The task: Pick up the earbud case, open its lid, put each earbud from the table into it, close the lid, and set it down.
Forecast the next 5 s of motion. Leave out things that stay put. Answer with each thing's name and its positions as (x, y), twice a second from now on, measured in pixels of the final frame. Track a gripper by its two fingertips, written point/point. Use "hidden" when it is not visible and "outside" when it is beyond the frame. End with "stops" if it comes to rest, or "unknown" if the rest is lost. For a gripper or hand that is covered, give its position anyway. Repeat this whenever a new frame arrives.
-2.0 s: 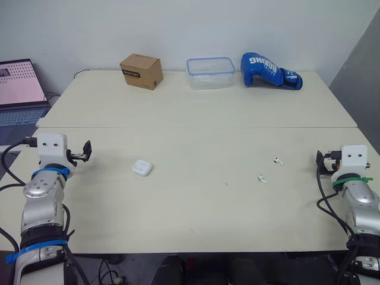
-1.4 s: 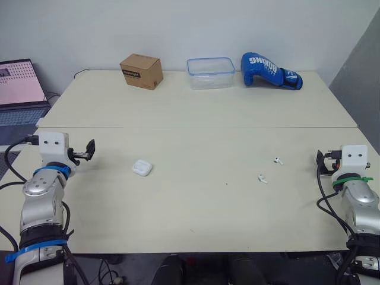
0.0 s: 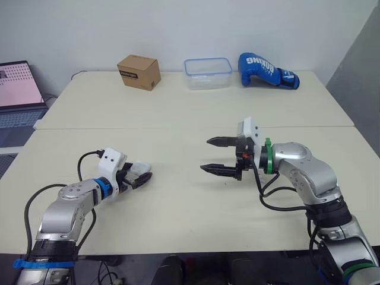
white earbud case: (140, 169) (139, 169) (171, 120) (188, 124) (193, 124) (203, 124) (213, 130) (204, 140) (202, 141) (201, 140) (189, 134)
left gripper: (132, 164)/(152, 173) (134, 165)/(148, 172) (169, 109)/(178, 130) (187, 112)/(187, 137) (193, 112)/(192, 138) (193, 109)/(195, 136) (195, 112)/(199, 137) (199, 125)/(200, 143) (201, 130)/(200, 146) (200, 134)/(199, 144) (189, 131)/(192, 140)
right gripper: (200, 167)/(207, 141) (205, 161)/(212, 136) (191, 137)/(203, 126) (179, 134)/(193, 124) (182, 132)/(192, 125) (194, 131)/(202, 125) (207, 136)/(212, 129) (199, 146)/(204, 137) (197, 146)/(203, 137) (197, 145)/(202, 137) (201, 140)/(214, 117)

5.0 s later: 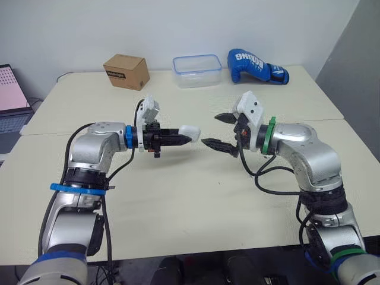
white earbud case: (189, 134) (195, 138) (195, 125) (180, 109) (182, 107) (182, 112) (182, 116) (181, 118) (188, 116) (196, 114) (200, 113)
white earbud: (254, 176) (254, 176) (258, 176) (259, 177) (265, 180) (300, 192) (336, 204) (343, 208) (292, 169) (228, 120) hidden
white earbud: (268, 157) (268, 157) (273, 159) (275, 159) (276, 160) (279, 161) (283, 163) (283, 163) hidden hidden hidden
left gripper: (189, 131)/(192, 140) (195, 137)/(198, 145) (193, 127)/(199, 134) (178, 112)/(188, 116) (179, 111)/(189, 115) (179, 115)/(189, 119) (179, 120)/(189, 123) (178, 121)/(188, 125) (185, 120)/(195, 123) (193, 117)/(203, 121) (197, 117)/(207, 121)
right gripper: (201, 140)/(214, 117) (194, 130)/(210, 113) (222, 136)/(237, 124) (252, 186)/(264, 171) (260, 182)/(264, 178) (297, 195)/(300, 190) (333, 208)/(335, 202) (342, 211)/(343, 205) (290, 172)/(292, 167) (224, 122)/(229, 118) (196, 106)/(204, 101)

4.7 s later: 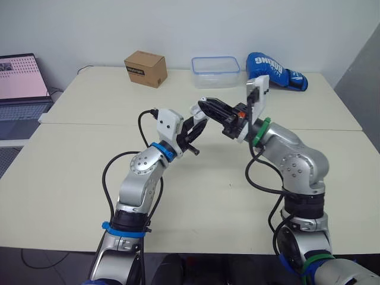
white earbud case: (199, 113) (201, 114) (202, 115) (196, 114) (188, 114) (183, 119) (178, 123) stops
white earbud: (202, 101) hidden hidden hidden (244, 240) (244, 240) (245, 239) (245, 239) (244, 232) (242, 224) (238, 226)
left gripper: (197, 116)/(207, 120) (198, 117)/(207, 122) (199, 119)/(208, 124) (192, 118)/(202, 122) (184, 117)/(194, 121) (179, 122)/(190, 126) (175, 126)/(185, 130) stops
right gripper: (198, 103)/(203, 99) (195, 108)/(205, 103) (192, 113)/(206, 107) (208, 110)/(222, 105) (226, 117)/(238, 110) (234, 168)/(241, 154) (242, 220)/(244, 198) (243, 239)/(242, 220) (243, 231)/(242, 222) (251, 214)/(251, 211) (252, 218)/(251, 205)

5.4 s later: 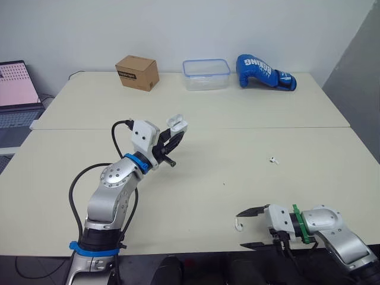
white earbud: (238, 226) (238, 225) (238, 223) (243, 216) (267, 208) (303, 201) (309, 200) stops
right gripper: (240, 245)/(236, 216) (234, 233)/(232, 214) (233, 230)/(231, 215) (238, 222)/(237, 209) (261, 211)/(264, 202) (294, 199)/(304, 196) (289, 172)/(308, 168) (303, 192)/(308, 181) (309, 205)/(311, 200) (310, 202)/(312, 200) (312, 197)/(312, 195)

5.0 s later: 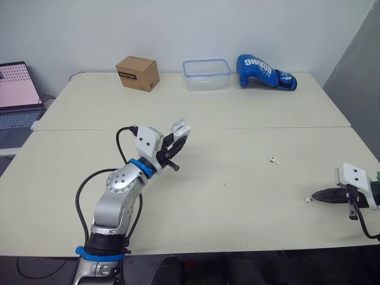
white earbud: (309, 199) (307, 197) (302, 192) (302, 192) (302, 192) hidden hidden (294, 191) hidden hidden hidden
right gripper: (312, 197)/(312, 195) (310, 199)/(312, 197) (307, 194)/(308, 192) (303, 199)/(294, 181) (313, 202)/(289, 182) (306, 200)/(289, 188) (299, 194)/(295, 190) (295, 195)/(291, 191) (301, 202)/(291, 191) (300, 193)/(293, 185) (299, 192)/(294, 187)

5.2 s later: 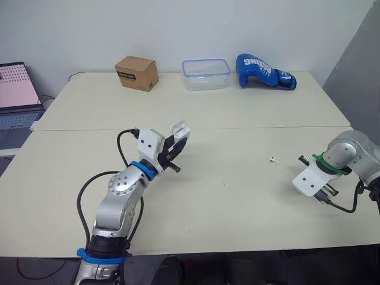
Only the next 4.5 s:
white earbud case: (180, 131) (189, 129) (197, 124) (200, 122) (201, 123) (201, 124) (198, 127) (195, 129) (192, 131) (190, 132)
white earbud: hidden (223, 122) (201, 116) (197, 118) (197, 124) (197, 126) (196, 130) (193, 132) (189, 133) (188, 134)
left gripper: (177, 134)/(187, 138) (186, 132)/(195, 137) (195, 127)/(205, 132) (197, 125)/(207, 129) (197, 127)/(207, 131) (198, 127)/(208, 131) (194, 131)/(204, 135) (191, 133)/(201, 136) (188, 134)/(197, 138) (186, 135)/(196, 139)
right gripper: (299, 191)/(295, 188) (220, 125)/(222, 119) (197, 117)/(202, 112) (193, 119)/(199, 116) (192, 123)/(204, 117) (194, 124)/(208, 119) (203, 103)/(215, 99) (225, 117)/(234, 113) (250, 141)/(256, 137) (273, 162)/(276, 158)

